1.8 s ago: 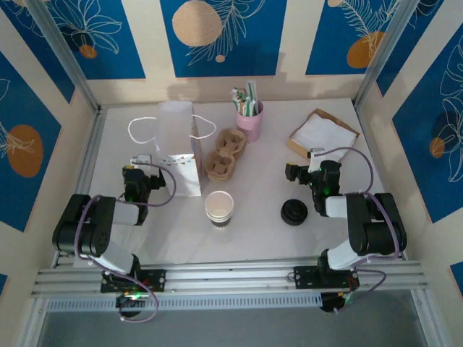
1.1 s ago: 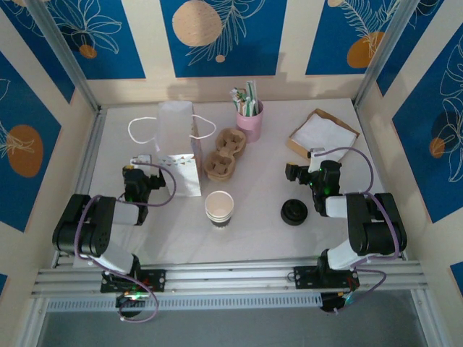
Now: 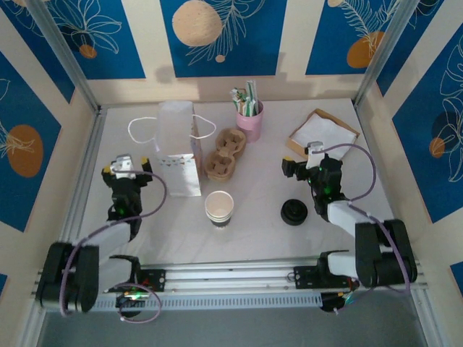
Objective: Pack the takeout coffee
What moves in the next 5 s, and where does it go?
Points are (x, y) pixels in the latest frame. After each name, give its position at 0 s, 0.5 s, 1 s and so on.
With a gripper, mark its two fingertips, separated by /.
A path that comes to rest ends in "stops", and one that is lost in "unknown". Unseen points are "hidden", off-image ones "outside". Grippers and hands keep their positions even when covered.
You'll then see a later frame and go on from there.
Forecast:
robot's left gripper: (113, 165)/(141, 158) (92, 177)/(116, 162) (116, 194)/(134, 185) (156, 208)/(164, 200) (171, 218)/(177, 213) (194, 225)/(199, 223) (197, 221)/(202, 218) (198, 219)/(204, 216) stops
robot's right gripper: (287, 157)/(311, 153) (300, 144)/(326, 143) (302, 167)/(325, 172) (276, 183)/(289, 185) (243, 202)/(256, 198) (233, 201)/(241, 198) (231, 203)/(239, 200) (232, 202)/(235, 200) (231, 202)/(236, 200) (232, 202)/(233, 202) (231, 203)/(232, 202)

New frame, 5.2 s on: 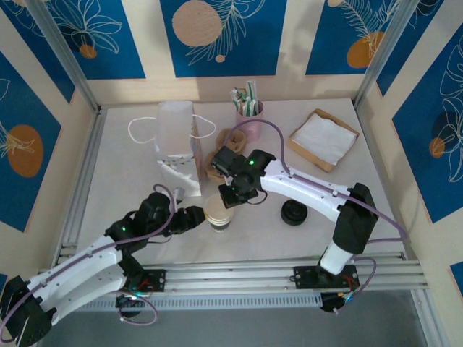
black paper coffee cup: (218, 210) (219, 210) (218, 206) (221, 197) (245, 192) (256, 196) stops
robot's left gripper: (199, 219)/(207, 215) (199, 221)/(207, 216) (199, 221)/(207, 216) (197, 221)/(206, 216) (190, 217)/(202, 212) (197, 210)/(216, 211) (216, 210)/(238, 216) (228, 206)/(250, 213) (235, 204)/(259, 212) stops
robot's right gripper: (231, 202)/(232, 202) (231, 202)/(231, 202) (230, 200)/(230, 200) (232, 186)/(232, 186) (264, 177)/(265, 177) (272, 192)/(272, 192) (268, 194)/(271, 194) (271, 189)/(283, 190) (288, 187)/(312, 198) (285, 199)/(310, 208) (286, 206)/(309, 214)

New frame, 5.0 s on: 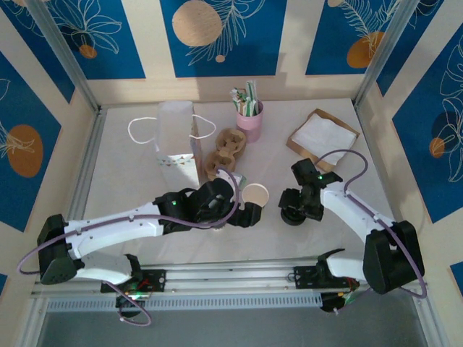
black plastic lid: (294, 211) (294, 211) (294, 210) (294, 210) (295, 209) (296, 207) (304, 202) (311, 197) (317, 193) stops
stack of black lids: (294, 213) (294, 213) (294, 213) (294, 213) (294, 211) (295, 209) (303, 204) (310, 199) (316, 195) stops
robot's left gripper: (236, 203)/(259, 211) (235, 203)/(258, 211) (235, 203)/(258, 211) (235, 203)/(258, 211) (235, 203)/(258, 211) (235, 203)/(258, 211) (259, 182)/(272, 185) (289, 177)/(297, 178) (298, 180)/(302, 180) (298, 186)/(303, 186) (298, 188)/(304, 188)
robot's right gripper: (286, 206)/(309, 214) (286, 208)/(307, 214) (286, 204)/(307, 210) (286, 205)/(307, 211) (287, 205)/(305, 210) (289, 201)/(307, 207) (300, 192)/(317, 200) (309, 186)/(324, 196) (314, 185)/(328, 196) stops

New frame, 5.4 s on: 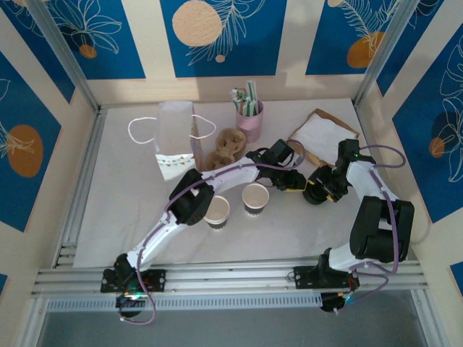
black plastic lid: (316, 190) (316, 190) (319, 188) (321, 183) (307, 175) (274, 181) (261, 188) (260, 190) (259, 193) stops
robot's left gripper: (298, 189)/(305, 189) (298, 190)/(305, 190) (297, 190)/(304, 190) (300, 165)/(311, 165) (262, 167)/(283, 173) (230, 185)/(252, 196) (213, 192)/(236, 206) (211, 190)/(234, 204) (214, 189)/(237, 203) stops
robot's right gripper: (313, 183)/(326, 194) (313, 183)/(326, 194) (315, 182)/(329, 194) (320, 175)/(334, 187) (302, 168)/(317, 177) (268, 178)/(285, 180) (254, 186)/(272, 184) (250, 191)/(267, 187) stops

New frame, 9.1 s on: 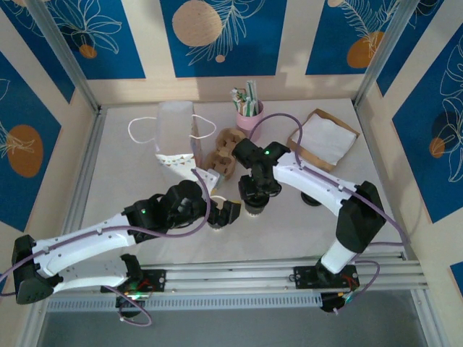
black paper coffee cup: (255, 200) (255, 203) (255, 205) (255, 207) (255, 207) (255, 207) (255, 207) (255, 207) (255, 207) (259, 206) (273, 204)
black plastic lid: (256, 196) (256, 198) (256, 201) (256, 202) (256, 202) (256, 202) (256, 202) (255, 202) (255, 202) (260, 202) (274, 199)
robot's left gripper: (216, 190)/(239, 204) (216, 190)/(239, 204) (216, 190)/(239, 204) (217, 191)/(240, 205) (217, 191)/(240, 205) (217, 191)/(240, 205) (217, 191)/(240, 205) (215, 189)/(238, 203) (186, 183)/(211, 195) (178, 187)/(204, 197) (183, 188)/(209, 199)
robot's right gripper: (248, 196)/(265, 192) (247, 198)/(265, 193) (244, 200)/(264, 196) (246, 201)/(268, 195) (250, 200)/(265, 196) (249, 203)/(261, 199) (249, 203)/(261, 199) (241, 201)/(264, 194) (238, 203)/(265, 194) (245, 205)/(271, 196) (263, 204)/(289, 196)

